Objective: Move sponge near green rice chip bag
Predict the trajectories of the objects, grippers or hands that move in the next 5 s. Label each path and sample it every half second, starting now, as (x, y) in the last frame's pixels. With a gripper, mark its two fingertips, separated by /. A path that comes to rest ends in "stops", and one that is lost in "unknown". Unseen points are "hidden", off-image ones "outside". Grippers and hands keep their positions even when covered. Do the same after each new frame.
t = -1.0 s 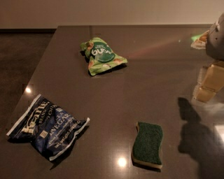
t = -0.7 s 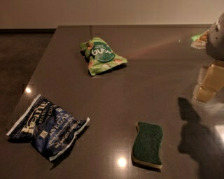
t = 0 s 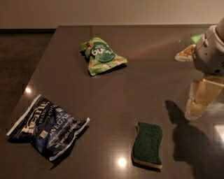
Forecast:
green and yellow sponge: (148, 145) (148, 145) (148, 145) (148, 145) (148, 145) (147, 143) (146, 138) (147, 121) (149, 100) (149, 82) (148, 71)
robot gripper: (176, 58)/(188, 118) (162, 75)/(180, 135) (152, 89)/(175, 151) (145, 101)/(171, 163) (141, 107)/(166, 166) (140, 113)/(162, 162) (142, 118)/(156, 149) (146, 103)/(157, 132) (150, 83)/(157, 110) (151, 69)/(155, 93) (152, 61)/(152, 81)

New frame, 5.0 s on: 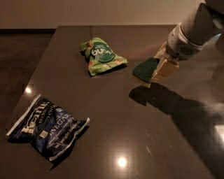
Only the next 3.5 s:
green and yellow sponge: (148, 71) (145, 68) (140, 67) (135, 69) (130, 69) (128, 68) (128, 70) (128, 73)
robot gripper: (152, 61)/(152, 81) (149, 59)/(147, 77) (145, 59)/(142, 76) (139, 61)/(137, 77) (135, 61)/(132, 77) (132, 61)/(130, 76) (133, 59)/(128, 80) (134, 57)/(127, 84)

